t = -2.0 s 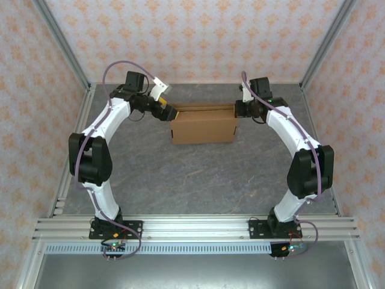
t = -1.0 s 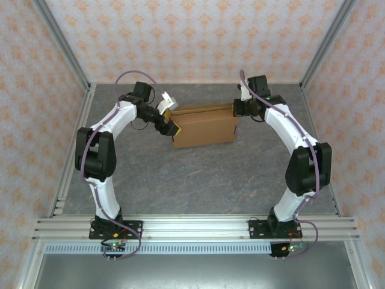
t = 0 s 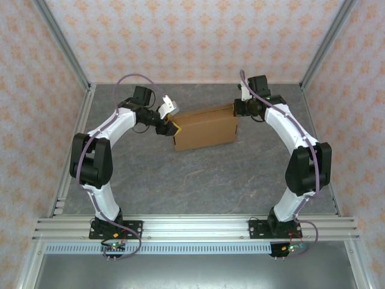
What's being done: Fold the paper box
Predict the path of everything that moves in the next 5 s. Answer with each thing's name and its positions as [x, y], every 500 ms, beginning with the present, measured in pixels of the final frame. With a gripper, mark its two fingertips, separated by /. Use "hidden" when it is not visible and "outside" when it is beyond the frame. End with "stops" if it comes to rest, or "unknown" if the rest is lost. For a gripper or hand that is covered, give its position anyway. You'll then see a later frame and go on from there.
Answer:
robot's left gripper: [177, 122]/[180, 129] [178, 122]/[181, 130] [178, 122]/[182, 130] [178, 122]/[182, 130] [170, 114]/[179, 128] [161, 99]/[173, 106] [171, 91]/[182, 95] [171, 102]/[179, 104] [172, 110]/[177, 110] stops
robot's right gripper: [236, 109]/[236, 109] [237, 109]/[237, 109] [240, 113]/[240, 113] [240, 113]/[240, 113] [239, 113]/[239, 113] [239, 113]/[239, 113] [239, 113]/[239, 113] [238, 113]/[238, 113] [238, 113]/[238, 113] [237, 114]/[240, 114] [237, 117]/[242, 116]

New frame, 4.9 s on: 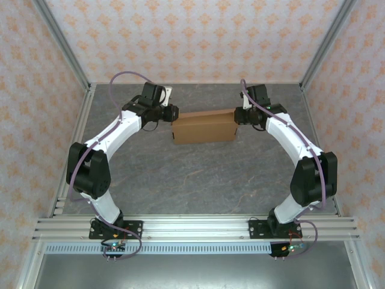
robot's left gripper: [171, 112]/[176, 113] [170, 112]/[176, 112] [165, 105]/[177, 107] [175, 99]/[187, 117] [192, 111]/[194, 130] [191, 116]/[192, 127] stops
robot's right gripper: [237, 116]/[242, 116] [236, 116]/[241, 116] [235, 114]/[239, 114] [235, 114]/[239, 114] [235, 113]/[239, 113] [234, 114]/[238, 114] [234, 116]/[242, 116] [235, 107]/[245, 109] [228, 105]/[236, 109] [229, 106]/[234, 108] [231, 104]/[237, 109]

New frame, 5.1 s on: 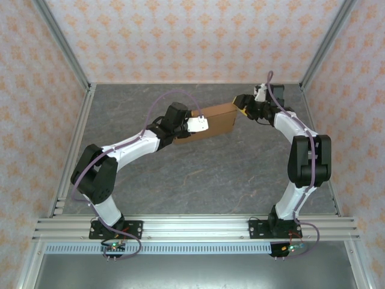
robot's left gripper: [192, 116]/[193, 125] [192, 116]/[193, 125] [192, 116]/[193, 125] [191, 116]/[193, 125] [191, 116]/[193, 125] [191, 114]/[194, 128] [181, 105]/[194, 119] [163, 124]/[175, 117] [169, 123]/[175, 118] stops

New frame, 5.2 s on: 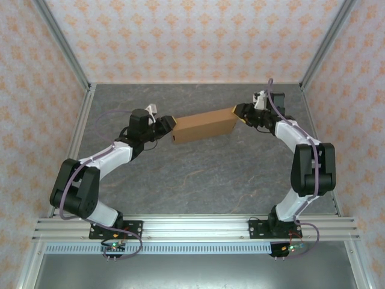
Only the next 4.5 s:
brown cardboard box: [204, 125] [203, 132] [200, 135] [198, 135] [194, 123] [192, 115] stops
robot's left gripper: [170, 125]/[175, 121] [171, 141]/[177, 138] [164, 153]/[173, 149] [165, 145]/[174, 140] [163, 128]/[171, 124] [156, 121]/[169, 115] [112, 124]/[133, 118] [107, 138]/[129, 134] [117, 134]/[138, 133] [117, 133]/[138, 132]
robot's right gripper: [233, 111]/[237, 115] [234, 126]/[238, 130] [233, 131]/[240, 136] [224, 131]/[232, 135] [219, 123]/[224, 126] [218, 110]/[227, 114] [261, 113]/[280, 118] [263, 135]/[282, 139] [260, 133]/[280, 137] [261, 131]/[281, 136]

